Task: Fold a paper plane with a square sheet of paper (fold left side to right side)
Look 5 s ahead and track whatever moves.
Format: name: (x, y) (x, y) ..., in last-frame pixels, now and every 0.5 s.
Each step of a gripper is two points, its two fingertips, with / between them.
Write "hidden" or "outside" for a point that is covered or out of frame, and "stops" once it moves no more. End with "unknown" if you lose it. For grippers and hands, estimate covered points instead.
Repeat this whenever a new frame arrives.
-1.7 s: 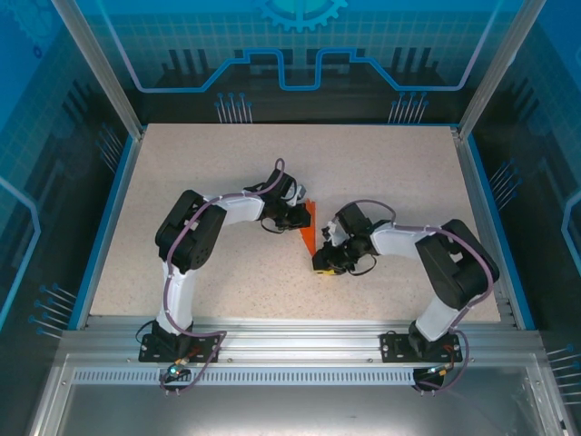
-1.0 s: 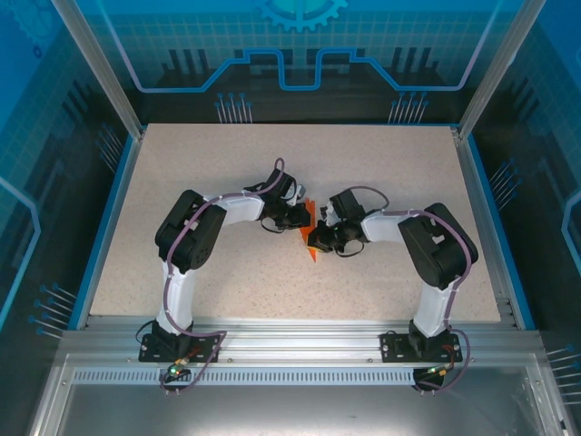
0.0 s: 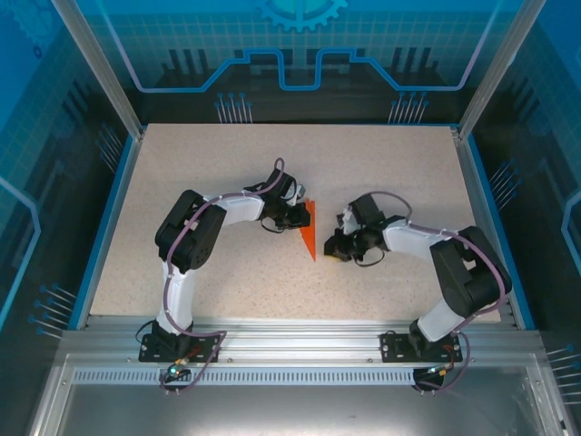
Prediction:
robot's left gripper: (306, 225)/(308, 224) (306, 224)/(308, 224) (304, 220)/(309, 219) (304, 217)/(309, 217) (306, 230)/(309, 230) (305, 231)/(308, 230) (306, 230)/(310, 229) (304, 216)/(312, 215) (309, 233)/(319, 232) (309, 228)/(315, 228) (305, 224)/(307, 224)
robot's right gripper: (323, 255)/(325, 255) (307, 244)/(308, 244) (308, 248)/(309, 249) (308, 248)/(309, 249) (308, 248)/(309, 249) (315, 243)/(316, 243) (322, 224)/(325, 225) (316, 228)/(322, 231) (315, 229)/(321, 232) (316, 230)/(322, 233) (318, 225)/(324, 227)

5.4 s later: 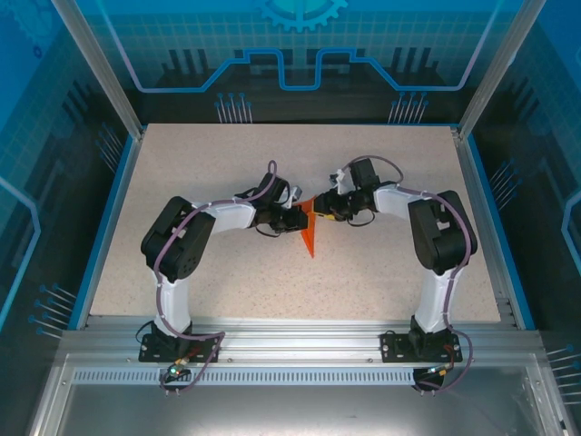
robot's left gripper: (305, 226)/(307, 226) (303, 227)/(307, 227) (297, 227)/(306, 225) (313, 239)/(321, 238) (308, 246)/(316, 245) (308, 245)/(313, 245) stops
robot's right gripper: (312, 211)/(319, 214) (310, 212)/(317, 215) (311, 213)/(317, 216) (310, 213)/(317, 216) (310, 213)/(317, 217) (315, 211)/(318, 212) (308, 221)/(309, 222) (308, 223)/(310, 225) (307, 221)/(309, 222) (306, 212)/(309, 213) (305, 203)/(308, 204)

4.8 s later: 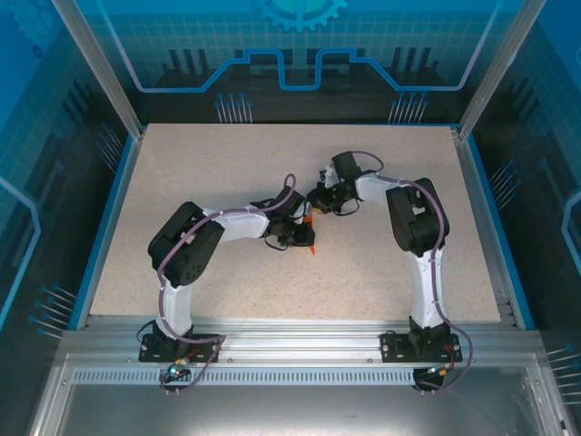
orange paper plane: (303, 218) (303, 218) (303, 217) (303, 217) (303, 217) (303, 217) (303, 217) (303, 218) (314, 224) (325, 230) (336, 235)
robot's left gripper: (307, 243)/(311, 243) (307, 243)/(311, 243) (307, 243)/(311, 243) (307, 243)/(311, 243) (306, 242)/(312, 242) (289, 216)/(300, 216) (256, 221)/(271, 218) (248, 222)/(265, 219) (246, 222)/(263, 219) (241, 222)/(263, 219) (231, 225)/(261, 219)
robot's right gripper: (306, 206)/(308, 208) (305, 200)/(307, 201) (304, 193)/(306, 195) (304, 191)/(307, 193) (321, 177)/(328, 180) (331, 200)/(339, 202) (296, 217)/(315, 214) (313, 219)/(313, 219) (333, 229)/(336, 230) (347, 225)/(360, 227) (332, 244)/(347, 243)

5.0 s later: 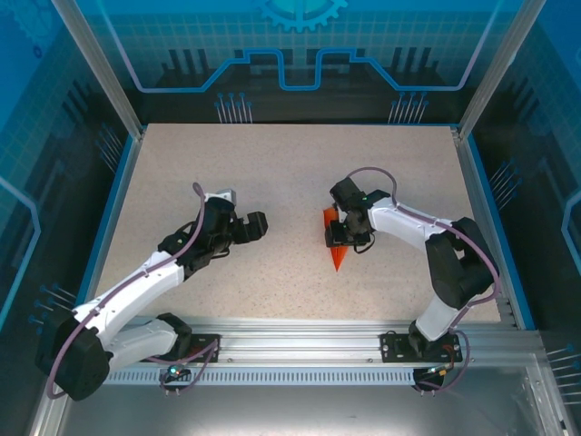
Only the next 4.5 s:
orange paper plane: (336, 235) (329, 220) (321, 205) (318, 198) stops
robot's left gripper: (231, 225)/(261, 219) (230, 226)/(260, 220) (229, 226)/(259, 221) (228, 226)/(258, 222) (227, 229)/(258, 225) (227, 230)/(257, 226) (204, 208)/(236, 199) (176, 216)/(210, 209) (171, 215)/(203, 209) (188, 211)/(218, 210)
robot's right gripper: (332, 243)/(347, 243) (334, 247)/(344, 247) (326, 223)/(327, 223) (315, 208)/(316, 207) (314, 210)/(320, 209) (312, 205)/(326, 203) (352, 196)/(387, 193) (391, 227)/(424, 228) (378, 208)/(409, 205) (375, 205)/(405, 201)

